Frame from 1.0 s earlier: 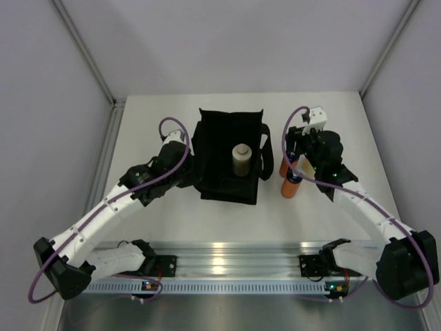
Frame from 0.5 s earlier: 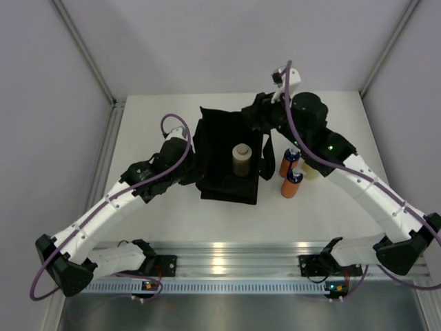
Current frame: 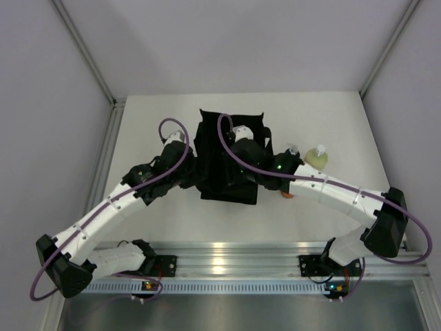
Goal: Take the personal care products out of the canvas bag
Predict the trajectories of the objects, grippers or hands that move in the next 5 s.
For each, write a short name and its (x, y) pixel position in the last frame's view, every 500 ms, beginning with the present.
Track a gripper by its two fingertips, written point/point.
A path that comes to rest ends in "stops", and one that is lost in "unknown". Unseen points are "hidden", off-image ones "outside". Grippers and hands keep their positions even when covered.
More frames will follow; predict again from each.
cream bottle: hidden (241, 160) (241, 160) (242, 159) (241, 160) (236, 162) (232, 159) (232, 149) (238, 137) (255, 128) (280, 124)
robot's right gripper: (225, 176)/(237, 172) (229, 158)/(247, 153) (235, 151)/(252, 147) (239, 147)/(247, 146) (237, 148)/(245, 146) (229, 153)/(236, 149) (225, 150)/(232, 146) (225, 136)/(232, 131) (229, 125)/(238, 120) (249, 109)/(259, 104) (277, 100)/(288, 96)

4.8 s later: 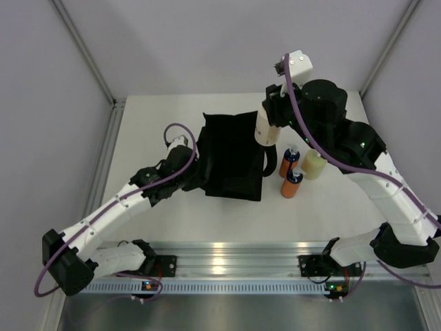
cream bottle: (269, 123) (304, 128) (320, 150) (323, 169) (319, 181) (316, 185) stops
robot's left gripper: (206, 179)/(206, 179) (206, 178)/(206, 178) (207, 178)/(207, 178) (207, 178)/(207, 178) (208, 178)/(208, 178) (209, 176)/(209, 176) (204, 171)/(216, 169) (192, 152)/(217, 147) (155, 124)/(183, 116) (111, 148)/(141, 136) (111, 157)/(140, 145)
robot's right gripper: (266, 102)/(277, 97) (304, 106)/(316, 104) (323, 131)/(334, 131) (328, 152)/(338, 153) (324, 164)/(333, 165) (319, 172)/(328, 173) (313, 164)/(328, 166) (317, 140)/(346, 143) (335, 132)/(369, 135) (358, 156)/(395, 160) (360, 165)/(396, 170)

